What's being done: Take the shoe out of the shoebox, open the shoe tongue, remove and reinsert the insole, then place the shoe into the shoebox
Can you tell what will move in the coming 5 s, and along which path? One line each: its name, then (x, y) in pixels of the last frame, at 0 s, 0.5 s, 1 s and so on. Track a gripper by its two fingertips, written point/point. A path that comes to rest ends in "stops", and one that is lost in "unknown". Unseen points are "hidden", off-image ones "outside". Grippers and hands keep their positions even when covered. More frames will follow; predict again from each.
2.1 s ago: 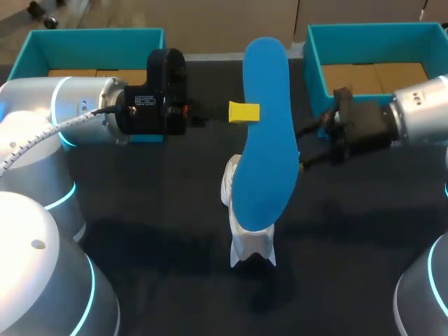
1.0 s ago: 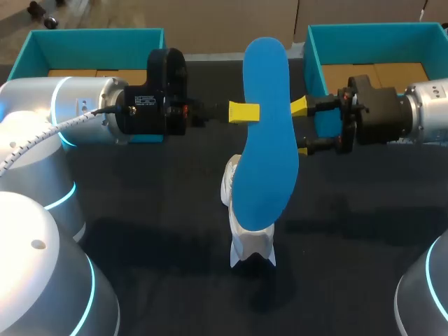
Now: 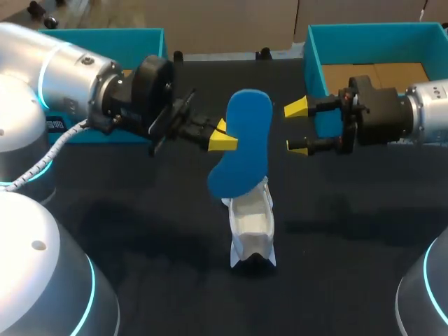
black and blue insole: (244, 146) (243, 145) (240, 148) (241, 151) (241, 148) (242, 145) (245, 144) (248, 144) (254, 145) stops
robot's left gripper: (237, 143)/(236, 144) (235, 149)/(234, 151) (233, 147)/(232, 148) (234, 149)/(233, 151) (231, 148)/(230, 150) (229, 150)/(228, 152) (229, 149)/(229, 150) (238, 153)/(238, 154) (248, 152)/(247, 153) (249, 156)/(248, 157) (249, 155)/(246, 162)
robot's right gripper: (285, 115)/(287, 145) (284, 115)/(287, 144) (284, 115)/(286, 144) (284, 115)/(286, 144) (284, 115)/(286, 144) (284, 115)/(286, 144) (281, 116)/(284, 145) (270, 117)/(272, 147) (259, 121)/(260, 139) (261, 126)/(261, 132) (259, 130)/(259, 131)

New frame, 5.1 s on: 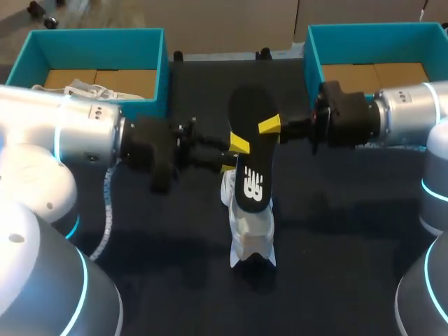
black and blue insole: (253, 146) (255, 150) (251, 153) (249, 158) (247, 161) (246, 164) (244, 164) (244, 162) (244, 160) (244, 160) (248, 160)
robot's left gripper: (248, 151)/(243, 163) (238, 132)/(220, 165) (237, 127)/(216, 161) (238, 120)/(207, 155) (240, 113)/(203, 144) (243, 115)/(201, 141) (254, 119)/(207, 139) (269, 130)/(220, 145) (273, 131)/(224, 144) (273, 133)/(224, 147) (273, 124)/(225, 142)
robot's right gripper: (259, 131)/(259, 132) (260, 136)/(260, 138) (256, 138)/(256, 140) (254, 143)/(254, 144) (252, 144)/(252, 146) (250, 148)/(251, 150) (249, 148)/(249, 149) (247, 145)/(247, 147) (246, 145)/(247, 146) (247, 146)/(247, 147) (250, 146)/(250, 147)

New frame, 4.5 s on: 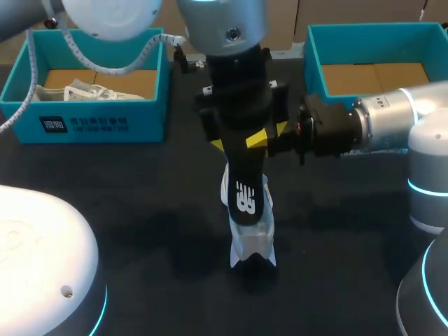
black and blue insole: (244, 160) (248, 160) (251, 157) (260, 158) (265, 160) (271, 165) (275, 167) (268, 168) (254, 169) (245, 172) (241, 173)
robot's left gripper: (273, 133)/(224, 147) (273, 124)/(225, 142) (257, 121)/(213, 145) (234, 126)/(197, 155) (225, 134)/(197, 165) (219, 133)/(200, 166) (217, 134)/(203, 166) (219, 136)/(211, 167) (224, 130)/(217, 160) (236, 128)/(230, 158) (243, 136)/(240, 150)
robot's right gripper: (247, 146)/(247, 147) (250, 146)/(250, 147) (254, 143)/(254, 145) (265, 141)/(265, 143) (268, 143)/(268, 145) (277, 148)/(277, 149) (281, 149)/(281, 150) (271, 150)/(271, 151) (259, 151)/(259, 152) (248, 156)/(248, 157) (245, 156)/(245, 157)

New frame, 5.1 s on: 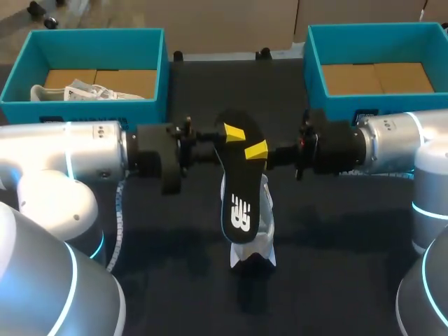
black and blue insole: (241, 174) (239, 178) (238, 182) (236, 187) (232, 190) (228, 193) (222, 191) (211, 187) (206, 188) (205, 187) (197, 191)
robot's left gripper: (243, 137)/(241, 150) (244, 144)/(242, 153) (243, 149)/(242, 151) (239, 159)/(238, 161) (233, 165)/(232, 167) (232, 165)/(232, 167) (229, 168)/(228, 171) (221, 166)/(221, 169) (219, 172)/(219, 175) (220, 173)/(220, 176) (217, 181)/(217, 184)
robot's right gripper: (245, 156)/(245, 158) (246, 156)/(246, 157) (246, 157)/(246, 158) (260, 154)/(262, 175) (279, 155)/(291, 171) (280, 149)/(297, 159) (278, 164)/(295, 152) (282, 166)/(297, 148) (285, 181)/(296, 155) (286, 188)/(294, 156) (288, 194)/(289, 154)

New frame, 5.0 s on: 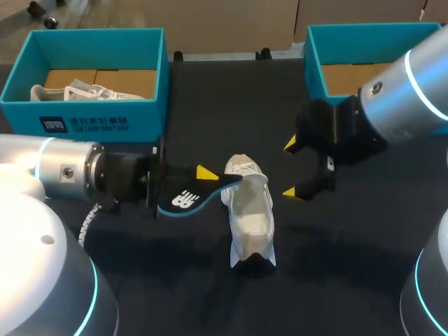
black and blue insole: (197, 191) (194, 198) (201, 205) (210, 210) (215, 218) (221, 222) (226, 224) (230, 224) (236, 224) (242, 225) (246, 225)
robot's left gripper: (217, 181)/(217, 184) (215, 186)/(214, 189) (217, 194)/(217, 197) (226, 200)/(226, 203) (229, 208)/(229, 211) (233, 213)/(233, 216) (238, 214)/(238, 217) (239, 215)/(239, 218) (246, 220)/(246, 223) (252, 217)/(252, 220) (254, 218)/(253, 221)
robot's right gripper: (288, 194)/(289, 154) (286, 205)/(286, 164) (294, 217)/(291, 177) (298, 219)/(294, 179) (294, 222)/(288, 183) (293, 224)/(285, 186) stops

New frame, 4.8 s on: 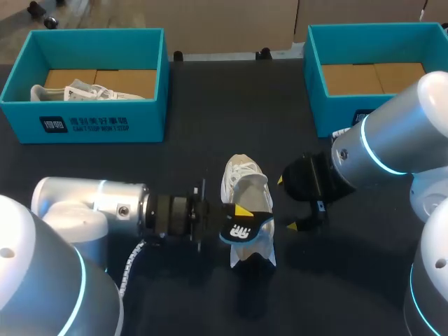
black and blue insole: (246, 225) (248, 225) (250, 225) (251, 224) (252, 222) (251, 224) (251, 223) (252, 221) (253, 221) (252, 218) (250, 214)
robot's left gripper: (252, 218)/(252, 220) (253, 220)/(253, 222) (253, 220)/(252, 222) (255, 218)/(255, 220) (253, 217)/(253, 220) (253, 208)/(253, 223) (253, 207)/(252, 221) (251, 206)/(250, 220) (250, 215)/(249, 221) (248, 221)/(248, 223) (248, 221)/(247, 223)

